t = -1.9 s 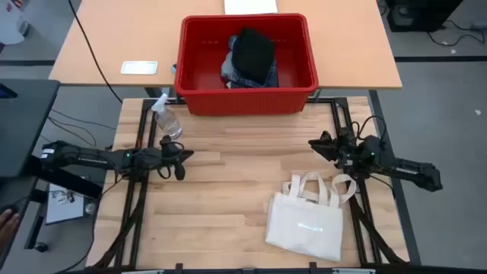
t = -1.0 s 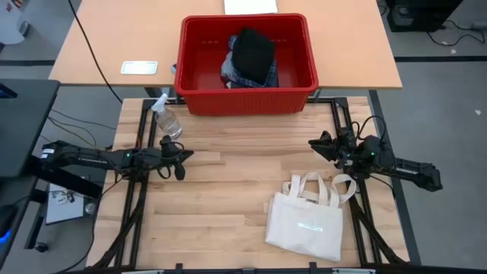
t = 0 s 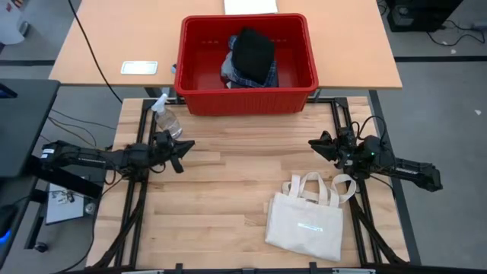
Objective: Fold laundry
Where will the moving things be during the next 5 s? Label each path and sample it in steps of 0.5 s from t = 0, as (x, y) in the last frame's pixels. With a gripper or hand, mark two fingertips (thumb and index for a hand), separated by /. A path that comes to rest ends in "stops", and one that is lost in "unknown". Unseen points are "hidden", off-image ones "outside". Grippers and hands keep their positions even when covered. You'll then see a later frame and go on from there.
hand on the right: outside outside outside outside outside outside (292, 248)/(312, 238) (290, 242)/(310, 234) (288, 236)/(308, 230) (285, 233)/(304, 228) (277, 243)/(295, 234)
robot's left gripper: (195, 142)/(195, 142) (191, 137)/(191, 137) (185, 131)/(185, 131) (179, 108)/(179, 108) (199, 92)/(199, 92) (208, 74)/(208, 74) (210, 63)/(210, 63) (213, 66)/(213, 66) stops
robot's right gripper: (311, 145)/(308, 141) (314, 136)/(311, 133) (327, 120)/(321, 121) (333, 98)/(329, 97) (289, 70)/(293, 69) (269, 43)/(273, 43) (264, 48)/(271, 50) (256, 63)/(266, 70) (268, 58)/(279, 65) (263, 61)/(272, 69) (254, 60)/(262, 65)

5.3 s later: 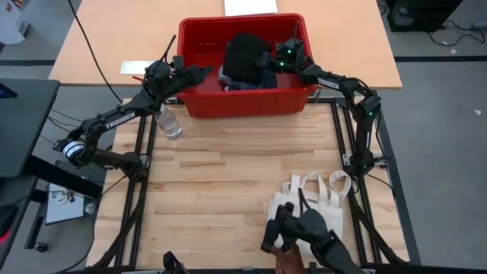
black folded garment: (247, 59) (243, 59) (246, 60) (244, 61) (240, 60) (240, 60) (242, 54) (242, 56) (224, 98) (204, 152) (198, 177)
hand on the right: (272, 248)/(290, 238) (269, 250)/(287, 240) (275, 246)/(294, 237) (267, 242)/(284, 234) (262, 235)/(278, 229) (271, 235)/(284, 229) (285, 241)/(296, 234) outside outside outside outside
robot's left gripper: (213, 66)/(213, 66) (213, 66)/(213, 66) (213, 66)/(213, 66) (213, 66)/(213, 66) (213, 66)/(213, 66) (210, 63)/(210, 63) (190, 47)/(190, 47) (180, 43)/(180, 43) (164, 66)/(164, 66) (150, 83)/(150, 83) (152, 82)/(152, 82)
robot's right gripper: (249, 59)/(256, 62) (245, 63)/(253, 67) (254, 70)/(263, 74) (248, 64)/(255, 69) (243, 63)/(249, 67) (244, 63)/(245, 64) (250, 51)/(250, 51) (255, 46)/(254, 46) (231, 89)/(231, 89) (209, 147)/(210, 146) (191, 168)/(192, 167)

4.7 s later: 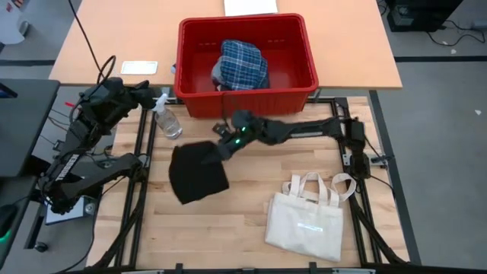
black folded garment: (198, 172) (198, 181) (198, 185) stops
hand on the left: outside outside outside outside outside outside outside (225, 232)/(208, 225) (219, 224)/(200, 219) (229, 221)/(212, 218) (237, 226)/(223, 221)
robot's left gripper: (149, 81)/(149, 81) (155, 83)/(155, 83) (157, 85)/(157, 85) (158, 85)/(158, 85) (165, 83)/(165, 83) (190, 77)/(190, 77) (226, 54)/(226, 54) (232, 49)/(235, 47) (216, 56)/(227, 53) (226, 59)/(235, 54) (237, 66)/(245, 63)
robot's right gripper: (200, 162)/(201, 161) (197, 177)/(199, 177) (200, 179)/(206, 179) (222, 174)/(232, 169) (223, 118)/(232, 111) (244, 61)/(254, 57) (263, 44)/(271, 41) (262, 49)/(269, 44) (255, 59)/(261, 54) stops

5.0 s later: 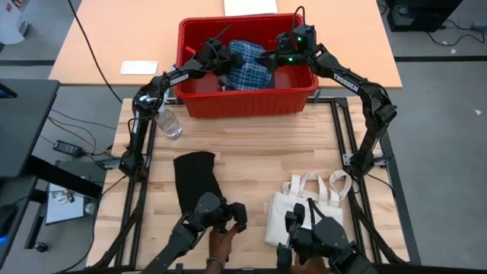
blue plaid garment: (249, 65) (247, 59) (244, 52) (232, 75) (203, 130) (198, 155) (200, 171) (200, 181) stops
hand on the left: (237, 226)/(223, 221) (226, 228)/(213, 221) (210, 238)/(198, 230) (185, 264)/(169, 254) outside outside outside outside outside outside (219, 253)/(205, 239)
hand on the right: (293, 263)/(309, 251) (302, 259)/(318, 247) (319, 261)/(335, 250) (353, 272)/(367, 264) outside outside outside outside outside outside outside
robot's left gripper: (237, 66)/(245, 63) (242, 58)/(243, 58) (239, 33)/(239, 33) (225, 62)/(225, 62) (198, 118)/(197, 118) (193, 165)/(193, 166) (192, 174)/(195, 174) (195, 155)/(201, 159) (204, 125)/(210, 132) (226, 91)/(230, 94) (237, 66)/(240, 65)
robot's right gripper: (254, 59)/(260, 55) (257, 57)/(262, 54) (272, 41)/(277, 38) (291, 34)/(296, 32) (286, 35)/(290, 35) (271, 46)/(275, 44) (268, 49)/(272, 47) (268, 49)/(272, 48) (268, 48)/(272, 46) (269, 44)/(274, 42) (269, 45)/(275, 42)

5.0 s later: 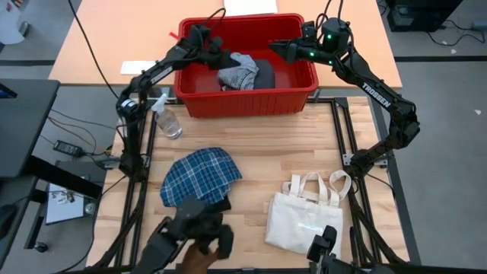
light gray garment: (238, 72) (238, 72) (238, 72) (240, 72) (252, 72) (259, 72) (256, 75) (256, 75) (257, 70) (258, 65) (258, 62)
dark gray garment: (252, 77) (252, 77) (252, 77) (253, 77) (260, 77) (266, 78) (266, 78) (266, 78) (267, 78) stops
hand on the left: (219, 253)/(205, 239) (219, 221)/(202, 214) (218, 216)/(199, 210) (227, 225)/(211, 217) (233, 238)/(220, 226) (242, 249)/(230, 235) (225, 230)/(211, 221) (240, 235)/(224, 226) (238, 234)/(224, 226) (236, 234)/(223, 225) (230, 237)/(219, 228)
robot's left gripper: (237, 66)/(240, 65) (227, 63)/(233, 59) (220, 62)/(229, 57) (228, 74)/(237, 69) (244, 69)/(249, 65) (255, 75)/(259, 74) (234, 75)/(241, 69) (242, 76)/(250, 73) (261, 78)/(266, 74) (265, 80)/(267, 80) (252, 55)/(253, 55)

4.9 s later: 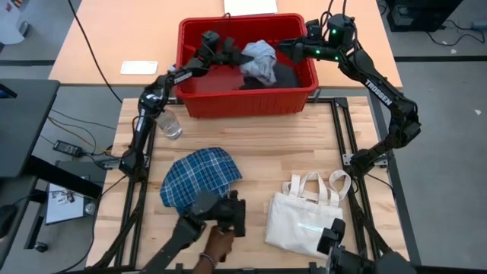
light gray garment: (259, 62) (255, 61) (240, 97) (222, 132) (199, 157) (201, 182) (198, 187) stops
hand on the left: (234, 233)/(223, 225) (216, 252)/(202, 242) outside outside outside outside outside outside outside outside outside
robot's left gripper: (254, 59)/(254, 59) (246, 49)/(246, 49) (232, 93)/(232, 94) (220, 127)/(220, 128) (196, 151)/(196, 151) (197, 179)/(197, 180) (190, 178)/(193, 183) (190, 156)/(194, 166) (207, 111)/(214, 120) (224, 79)/(229, 82) (212, 53)/(217, 55)
robot's right gripper: (276, 45)/(281, 41) (285, 34)/(290, 32) (286, 35)/(289, 33) (282, 37)/(286, 35) (278, 40)/(282, 37) (278, 39)/(282, 37) (277, 40)/(281, 38) (277, 40)/(281, 38) (277, 39)/(281, 38) (261, 55)/(266, 52) (262, 77)/(270, 70)

